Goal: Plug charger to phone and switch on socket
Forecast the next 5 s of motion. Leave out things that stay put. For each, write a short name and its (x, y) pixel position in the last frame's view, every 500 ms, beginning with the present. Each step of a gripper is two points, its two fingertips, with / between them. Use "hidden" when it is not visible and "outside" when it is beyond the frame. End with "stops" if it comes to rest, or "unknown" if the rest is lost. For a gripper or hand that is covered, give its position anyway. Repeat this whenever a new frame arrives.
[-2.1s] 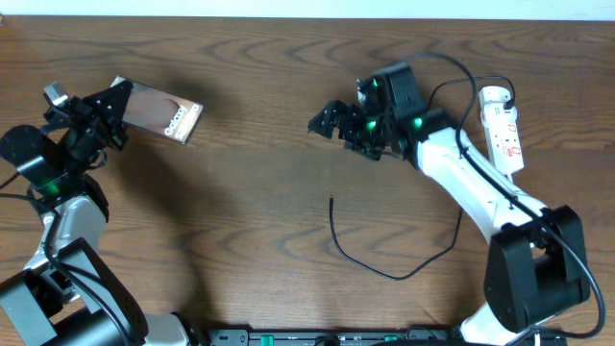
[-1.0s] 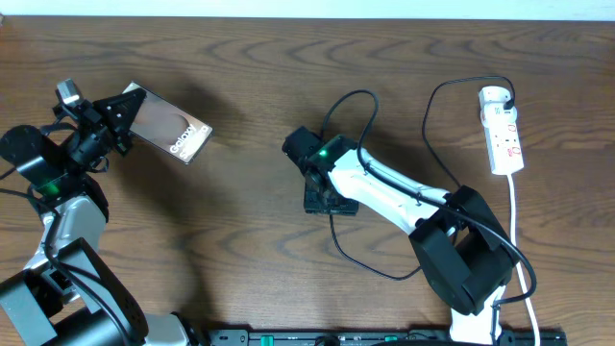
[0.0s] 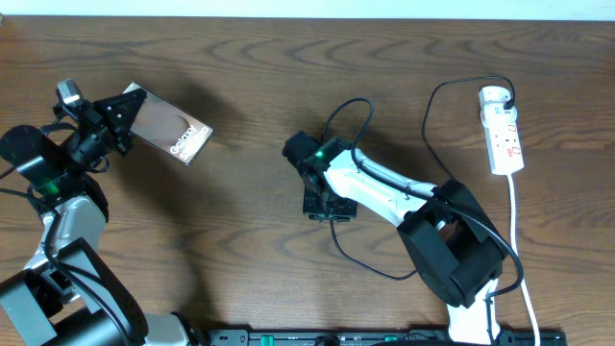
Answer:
Galaxy smartphone: (161, 123) (161, 123) (161, 123) (161, 123) (165, 128) (168, 133) (174, 139) (186, 138) stops
black charging cable: (460, 211) (460, 211) (460, 211) (460, 211) (441, 212) (421, 213) (404, 211) (398, 206) (396, 206) stops
robot's left gripper: (144, 94)/(143, 93) (144, 94)/(143, 93) (144, 94)/(143, 93) (144, 94)/(143, 93) (144, 94)/(143, 93) (146, 95)/(145, 94) (165, 105)/(165, 105) (178, 104)/(178, 104) (171, 93)/(170, 93) (172, 95)/(172, 94) (175, 98)/(174, 97)
robot's right gripper: (322, 216)/(337, 217) (324, 213)/(335, 214) (328, 212)/(333, 213) (330, 213)/(330, 213) (327, 206)/(327, 206) (274, 191)/(274, 191) (247, 210)/(247, 210) (239, 199)/(239, 199) (237, 198)/(237, 198) (234, 195)/(234, 195) (232, 192)/(232, 192)

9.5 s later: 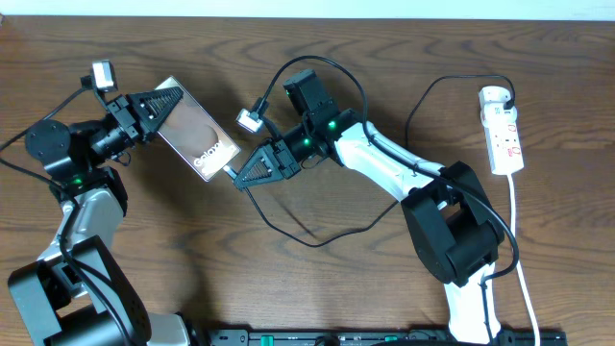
Galaxy smartphone: (191, 129) (190, 128) (190, 128) (190, 126) (190, 118) (198, 113) (194, 110) (181, 106) (177, 104) (182, 102) (184, 102)
robot's left gripper: (180, 92)/(180, 92) (183, 91)/(183, 91) (183, 90)/(183, 90) (183, 89)/(183, 89) (181, 82)/(181, 81) (192, 75)/(192, 74) (170, 77)/(170, 76) (159, 72)/(159, 71) (157, 71)/(157, 70) (164, 67)/(164, 67) (164, 68)/(164, 67)
robot's right gripper: (237, 183)/(237, 183) (237, 183)/(237, 183) (234, 179)/(234, 179) (235, 179)/(235, 179) (241, 169)/(241, 169) (243, 157)/(243, 157) (243, 156)/(243, 156) (240, 148)/(240, 148) stops

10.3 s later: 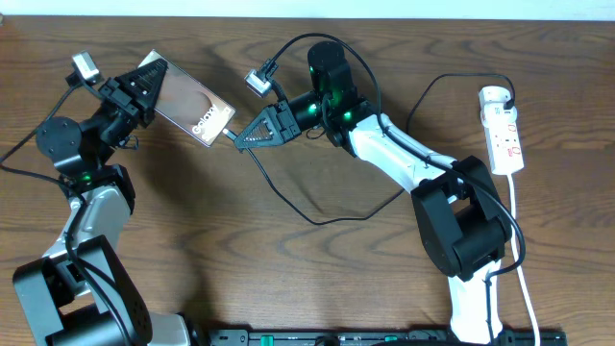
Galaxy smartphone: (184, 98) (188, 97) (192, 97) (196, 97) (194, 106) (198, 145) (197, 174) (194, 197) (194, 204) (198, 202) (202, 199)
black charging cable: (399, 194) (396, 193) (396, 193) (397, 193) (395, 195) (401, 200) (405, 204) (406, 207) (407, 208) stops
robot's left gripper: (165, 63)/(164, 63) (170, 63)/(170, 62) (175, 66)/(175, 65) (182, 62)/(182, 61) (182, 68)/(182, 68) (186, 122)/(186, 121) (177, 167)/(178, 166) (172, 192)/(173, 191) (172, 192)/(172, 190) (171, 191)/(172, 188) (170, 197)/(175, 187)
robot's right gripper: (237, 144)/(237, 144) (238, 145)/(238, 145) (240, 146)/(240, 146) (243, 144)/(243, 144) (240, 136)/(240, 139) (260, 112)/(268, 120) (282, 120)/(302, 126) stops

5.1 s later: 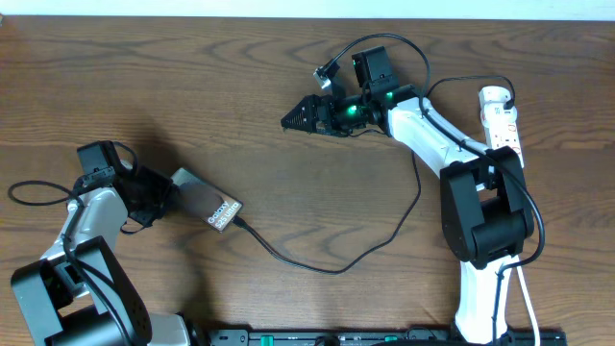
robot's left gripper: (170, 198)/(175, 187) (167, 193)/(175, 178) (151, 119)/(183, 101) (179, 123)/(218, 110) (177, 126)/(216, 112) (177, 130)/(216, 116) (178, 133)/(217, 118) (181, 136)/(219, 122) stops
robot's right gripper: (284, 123)/(307, 128) (285, 124)/(307, 129) (329, 116)/(367, 120) (488, 55)/(538, 72) (492, 105)/(530, 119) (480, 116)/(516, 128) (484, 110)/(522, 121) (478, 107)/(515, 120) (475, 111)/(512, 125) (476, 115)/(512, 127) (471, 113)/(507, 124)

